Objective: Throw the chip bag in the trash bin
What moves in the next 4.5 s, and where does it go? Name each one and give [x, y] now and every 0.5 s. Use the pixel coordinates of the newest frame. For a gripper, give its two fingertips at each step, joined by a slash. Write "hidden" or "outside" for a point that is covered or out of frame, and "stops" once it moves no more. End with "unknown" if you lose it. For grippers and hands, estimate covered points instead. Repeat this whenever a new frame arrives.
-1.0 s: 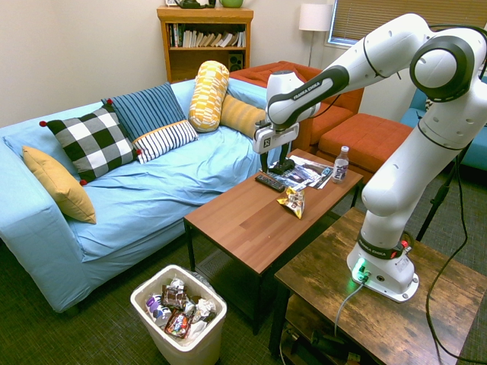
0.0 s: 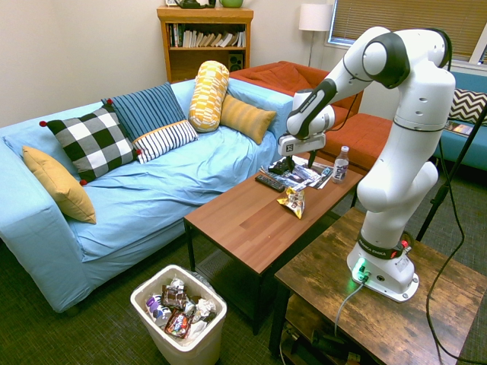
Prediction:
yellow chip bag: [294, 202] [294, 202] [294, 202] [294, 200] [294, 199] [288, 193] [259, 186] [220, 189] [201, 222] [182, 255]
robot gripper: [291, 172]/[309, 168] [296, 190]/[314, 186] [295, 202]/[313, 198] [295, 203]/[310, 200] [297, 203]/[306, 201] [295, 194]/[299, 193] [269, 185]/[272, 184] [231, 188]/[234, 187] [210, 220]/[214, 218] [190, 252]/[193, 250]

